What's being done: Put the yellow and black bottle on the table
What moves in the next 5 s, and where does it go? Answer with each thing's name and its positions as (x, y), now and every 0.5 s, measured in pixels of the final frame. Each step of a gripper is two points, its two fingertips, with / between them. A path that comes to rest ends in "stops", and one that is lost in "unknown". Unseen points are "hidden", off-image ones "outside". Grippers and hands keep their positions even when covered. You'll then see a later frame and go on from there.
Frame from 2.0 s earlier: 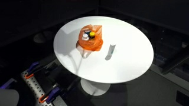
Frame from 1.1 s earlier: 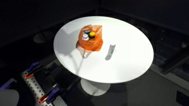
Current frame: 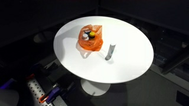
gripper: outside outside (86, 7)/(71, 1) (92, 22)/(80, 16) (96, 29)/(86, 22) (98, 30)/(87, 24) (96, 32)/(86, 25) (98, 36)/(88, 31) (99, 37)/(89, 33) (98, 37)/(90, 34) (95, 35)/(93, 34)

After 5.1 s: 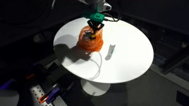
yellow and black bottle: (92, 40) (92, 40) (92, 40) (92, 40) (93, 37) (96, 32) (103, 25) (110, 27) (110, 34) (109, 41) (108, 43)
gripper: (95, 34)/(94, 34) (99, 31)/(95, 30) (101, 34)/(91, 31) (99, 37)/(89, 33) (95, 37)/(91, 36) (97, 31)/(93, 29) (105, 22)/(100, 21) (114, 25)/(108, 23) (115, 35)/(111, 32) (112, 40)/(108, 37) (111, 42)/(106, 39)

